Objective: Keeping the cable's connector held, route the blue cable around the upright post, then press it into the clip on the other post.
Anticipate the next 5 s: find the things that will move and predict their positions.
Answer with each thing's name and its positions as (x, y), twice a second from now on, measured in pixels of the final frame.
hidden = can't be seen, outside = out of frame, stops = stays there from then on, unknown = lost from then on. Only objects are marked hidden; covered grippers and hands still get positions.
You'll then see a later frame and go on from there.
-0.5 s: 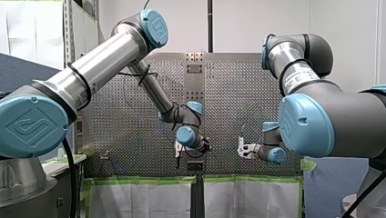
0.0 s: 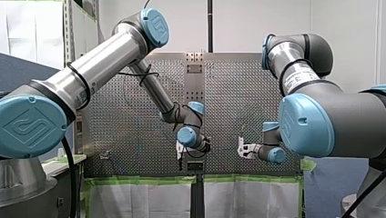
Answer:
robot's left gripper: (209, 147) (206, 152) (207, 150) (206, 152) (206, 144) (201, 129) (195, 118) (188, 114) (179, 111) (172, 113) (172, 113)

